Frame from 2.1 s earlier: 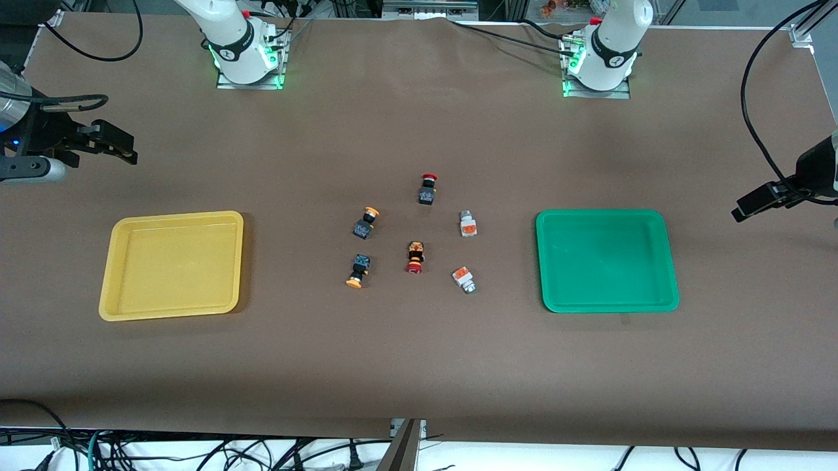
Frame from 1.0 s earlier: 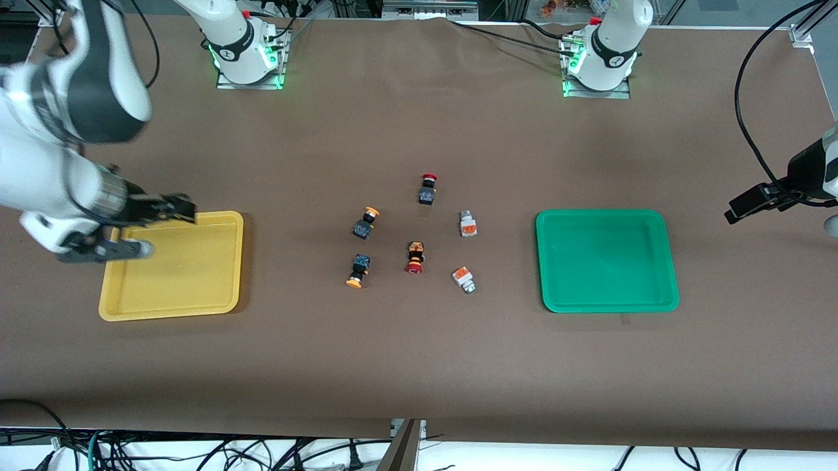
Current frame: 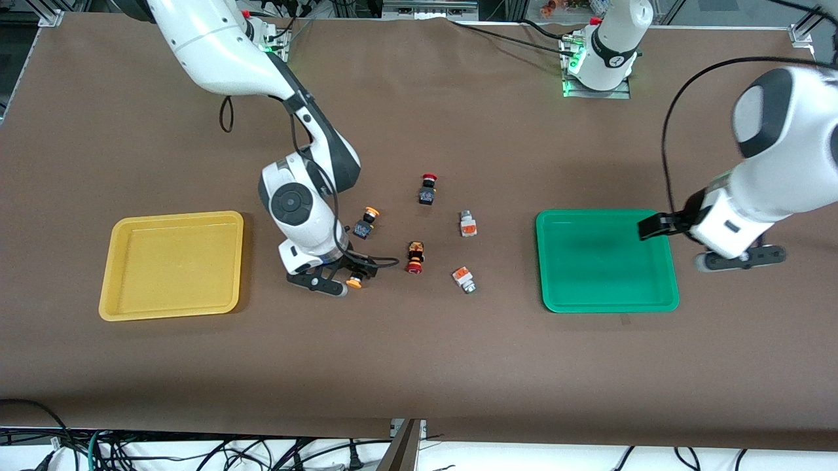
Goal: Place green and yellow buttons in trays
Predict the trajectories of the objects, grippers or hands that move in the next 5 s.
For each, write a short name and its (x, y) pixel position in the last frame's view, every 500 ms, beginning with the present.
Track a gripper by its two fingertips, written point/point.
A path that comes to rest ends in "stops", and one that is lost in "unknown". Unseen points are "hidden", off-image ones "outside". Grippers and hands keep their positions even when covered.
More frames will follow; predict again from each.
yellow-capped black button: (357, 271) (357, 271) hidden (234, 283) (161, 270) (157, 264) (157, 264) (157, 264) (157, 264) (157, 264) hidden
yellow-capped black button: (365, 222) (365, 222) (365, 222) (365, 222) (365, 222) (365, 222) (365, 222) (365, 222) hidden (285, 242) (207, 251)
white and orange button: (467, 224) (467, 224) (467, 224) (467, 224) hidden hidden hidden hidden (596, 268) (607, 274) hidden
robot's left gripper: (643, 235)/(687, 230) (531, 246)/(569, 236) (474, 233)/(506, 220) (461, 229)/(491, 216) (453, 223)/(481, 211) (459, 222)/(477, 214) (476, 234)/(489, 229) (548, 249)/(564, 247) (597, 263)/(611, 263) (593, 268)/(616, 267) (554, 264)/(586, 264)
robot's right gripper: (333, 266)/(366, 275) (344, 267)/(375, 276) (340, 276)/(355, 279) (216, 278)/(234, 277) (150, 266)/(167, 264) (163, 265)/(193, 263) (279, 242)/(314, 250) (350, 224)/(380, 238) (358, 225)/(378, 235) (286, 250)/(301, 253) (187, 260)/(203, 258)

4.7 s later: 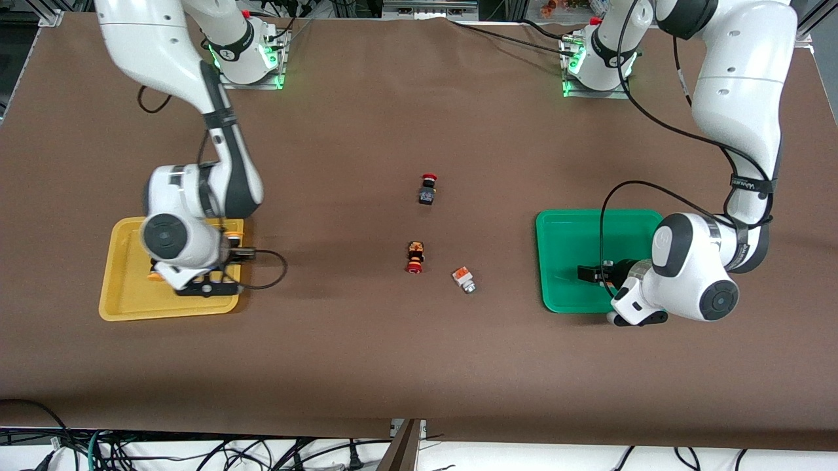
yellow-capped black button: (232, 247) (184, 255) (179, 257) stops
white and orange button: (463, 279) (463, 279) (463, 279) hidden hidden (469, 283) (513, 281) (562, 267) (570, 259) stops
robot's left gripper: (579, 269)/(611, 267) (523, 262)/(555, 263) (460, 269)/(491, 259) (444, 273)/(472, 262) (452, 271)/(466, 266) (458, 275)/(471, 271) (506, 271)/(520, 269) (568, 250)/(582, 249) (563, 250)/(589, 247) (583, 256)/(620, 254) (632, 210)/(681, 213)
robot's right gripper: (226, 258)/(242, 258) (182, 263)/(206, 261) (166, 252)/(207, 246) (128, 226)/(176, 224) (89, 173)/(141, 174) (56, 151)/(108, 154) (68, 158)/(120, 160) stops

